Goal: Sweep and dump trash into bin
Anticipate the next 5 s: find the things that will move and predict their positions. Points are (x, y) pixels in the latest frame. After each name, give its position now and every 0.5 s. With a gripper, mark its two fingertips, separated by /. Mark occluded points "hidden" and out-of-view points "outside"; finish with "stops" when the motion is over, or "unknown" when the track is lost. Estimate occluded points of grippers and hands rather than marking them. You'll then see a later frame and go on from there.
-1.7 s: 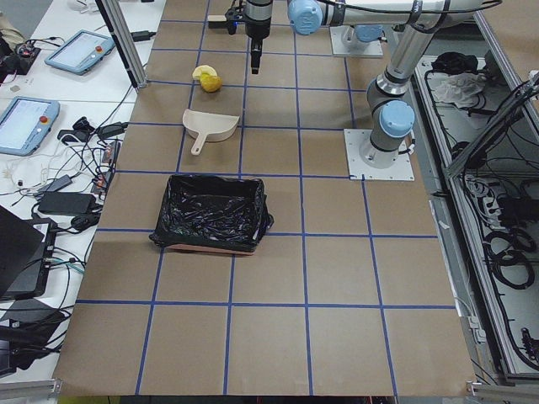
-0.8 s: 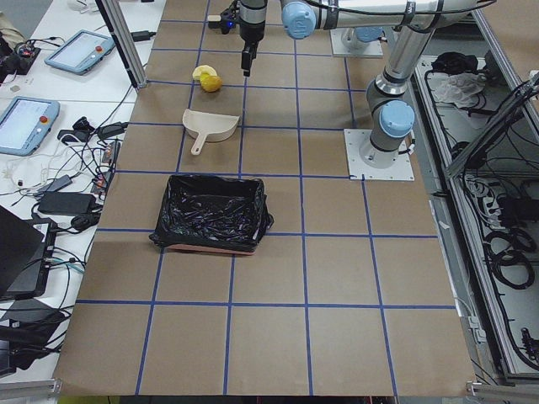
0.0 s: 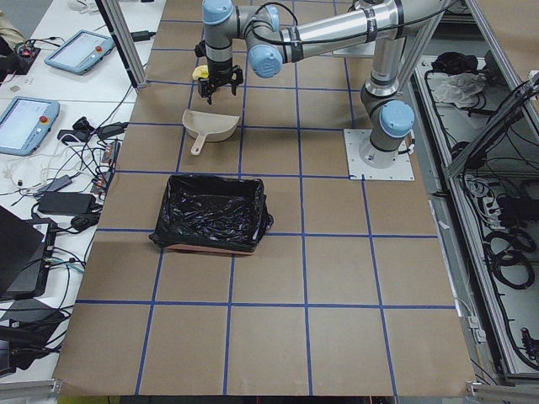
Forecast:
robot's left gripper: (211, 103)/(233, 95) (193, 120)/(218, 119) (191, 134)/(214, 135) (187, 139)/(210, 140) (185, 142)/(207, 143) (186, 143)/(208, 145) (188, 147)/(208, 149) (191, 149)/(206, 150) (192, 148)/(205, 149) (194, 148)/(203, 148) (194, 146)/(202, 146)
robot's right gripper: outside outside outside (248, 7)/outside (248, 14)/(246, 5) (249, 19)/(248, 12) (249, 20)/(248, 14) (249, 20)/(248, 14) (249, 19)/(249, 17) (249, 18)/(249, 15) (244, 16)/(244, 13)

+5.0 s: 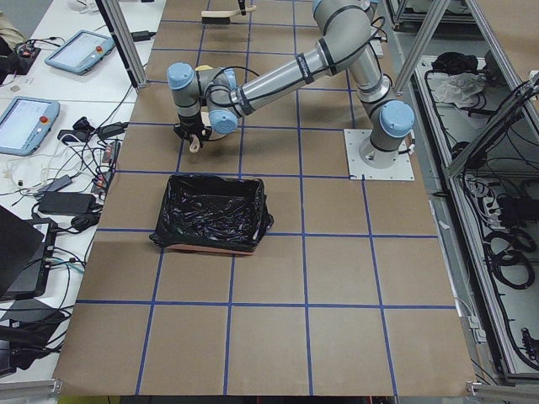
beige brush with black bristles: (224, 16) (218, 27) (211, 38) (213, 50) (214, 59) (216, 65) hidden hidden hidden hidden hidden
robot's left gripper: (194, 146)/(202, 146) (193, 139)/(201, 140) (194, 136)/(202, 137) stops
robot's right gripper: (244, 16)/(244, 13) (235, 22)/(235, 19) (234, 39)/(234, 36) (233, 52)/(233, 49) (235, 61)/(236, 58) (238, 66)/(239, 63) (242, 73)/(243, 70) (241, 80)/(242, 77) (242, 87)/(244, 85) (242, 93)/(244, 90) (239, 96)/(241, 95)

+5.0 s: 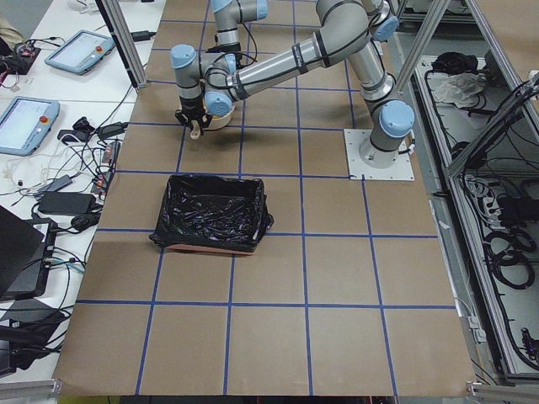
beige brush with black bristles: hidden hidden hidden hidden (229, 67) hidden hidden hidden (219, 24) (222, 19) (226, 13)
orange-yellow toy potato: hidden hidden hidden (210, 102) (210, 102) (210, 101) (210, 101) (208, 104) (207, 107) (211, 113) (216, 119)
robot's left gripper: (194, 134)/(202, 134) (194, 134)/(202, 134) (194, 132)/(202, 133) (195, 132)/(203, 133) (195, 132)/(203, 133) (196, 132)/(203, 133) (196, 131)/(204, 132) (194, 132)/(202, 132) (192, 137)/(200, 137) (196, 140)/(205, 139) (202, 152)/(211, 150)
robot's right gripper: (239, 96)/(241, 95) (236, 95)/(239, 93) (240, 96)/(243, 95) (236, 94)/(241, 93) (236, 86)/(240, 86) (237, 84)/(241, 83) (241, 72)/(245, 70) (242, 55)/(245, 52) (241, 29)/(242, 26) (239, 14)/(240, 11) (245, 11)/(245, 8)

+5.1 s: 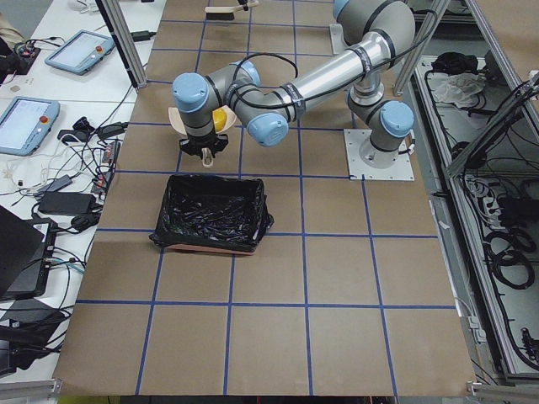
beige dustpan: (203, 125) (212, 155) (219, 180) (224, 194) (229, 207) (232, 212) (235, 214) (236, 212) (232, 199) (226, 181) (217, 154)
orange-yellow toy potato: (217, 120) hidden hidden hidden (246, 204) (244, 199) (242, 194) (241, 196) (243, 213) (244, 223) (244, 223)
yellow and green sponge: hidden hidden (208, 163) (220, 178) (233, 193) (232, 195) (229, 195) (227, 194) hidden hidden hidden
robot's left gripper: (203, 157)/(213, 156) (214, 189)/(224, 186) (227, 225)/(238, 223) (232, 243)/(243, 241) (226, 245)/(238, 243) (219, 239)/(230, 238) (212, 235)/(224, 235) (208, 235)/(220, 236) (203, 229)/(214, 230) (198, 193)/(209, 196) (188, 147)/(198, 148)
robot's right gripper: (247, 11)/(247, 8) (249, 13)/(250, 11) (249, 14)/(249, 11) (248, 15)/(248, 13) (248, 16)/(248, 13) (248, 16)/(248, 12) (247, 16)/(247, 10) (243, 8)/outside outside outside outside

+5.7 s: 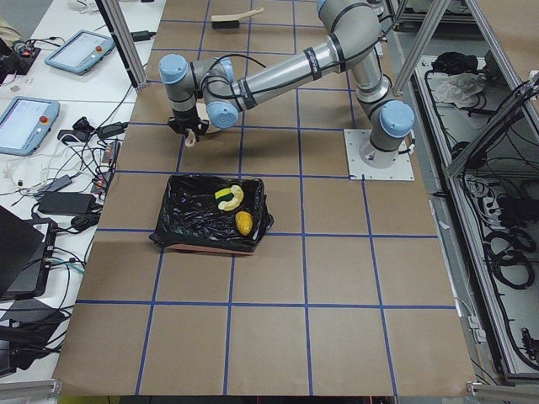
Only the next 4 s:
beige dustpan: (205, 117) (206, 124) stops
robot's left gripper: (190, 140)/(198, 140) (193, 142)/(201, 142) (193, 143)/(204, 143) (189, 134)/(208, 135) (198, 105)/(217, 104) (214, 76)/(232, 69) (238, 63)/(249, 50) (248, 62)/(251, 48) (245, 63)/(249, 45)

